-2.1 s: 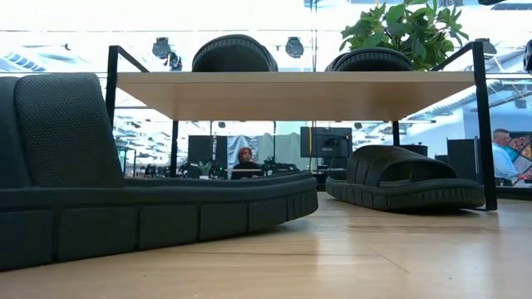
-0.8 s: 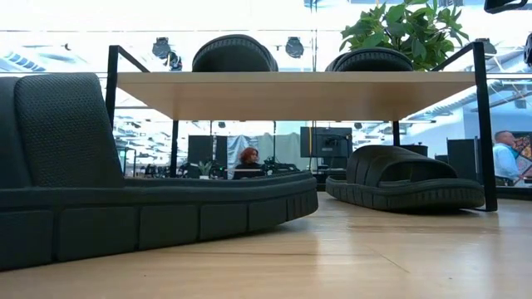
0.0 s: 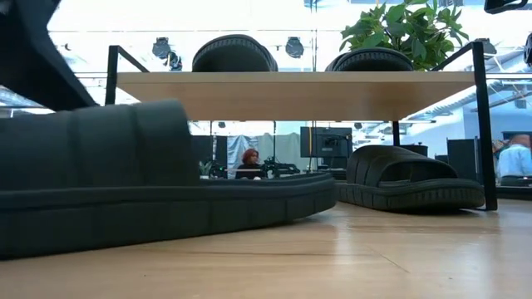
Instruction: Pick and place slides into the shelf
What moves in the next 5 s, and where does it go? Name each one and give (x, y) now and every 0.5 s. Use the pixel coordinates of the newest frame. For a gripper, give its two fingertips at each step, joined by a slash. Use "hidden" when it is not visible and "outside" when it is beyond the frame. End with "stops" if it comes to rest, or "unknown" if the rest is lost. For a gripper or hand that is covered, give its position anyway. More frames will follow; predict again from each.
black slide sandal: (137, 184) (166, 112) (162, 114) (165, 120) (196, 135) (220, 147) (239, 162) (249, 177) (251, 183) stops
robot's left gripper: (101, 129)/(54, 171) (135, 76)/(134, 76) (200, 62)/(200, 62) (148, 98)/(148, 98) (179, 122)/(179, 122) (212, 135)/(212, 135) (233, 153)/(234, 154) (238, 154)/(243, 162) (235, 155)/(245, 176) (223, 140)/(223, 162) (194, 141)/(191, 143)

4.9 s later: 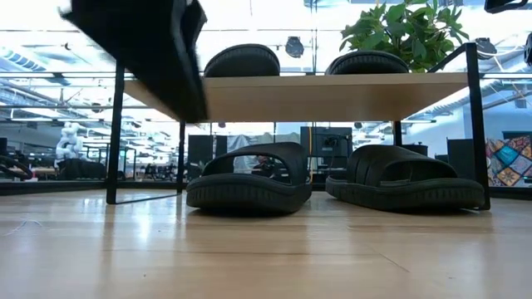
black slide sandal: (251, 183) (251, 183) (258, 183) (270, 183) stops
robot's left gripper: (207, 118)/(199, 122) (198, 176)/(197, 176) (220, 187)/(219, 187) (273, 175)/(273, 175) (241, 128)/(241, 128) outside outside outside (128, 20)/(128, 20) (119, 21)/(119, 21) (131, 42)/(131, 42)
robot's right gripper: outside outside outside outside outside outside outside outside (470, 6)/(470, 6) outside (477, 2)/(477, 2)

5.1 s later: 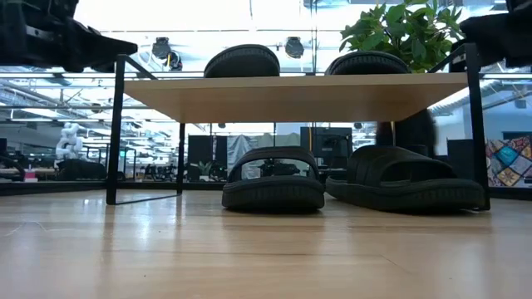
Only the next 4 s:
robot's left gripper: (133, 46)/(133, 46) (136, 64)/(136, 64) (143, 74)/(142, 74) stops
robot's right gripper: (463, 21)/(463, 21) (474, 39)/(474, 39) (474, 43)/(474, 43) stops

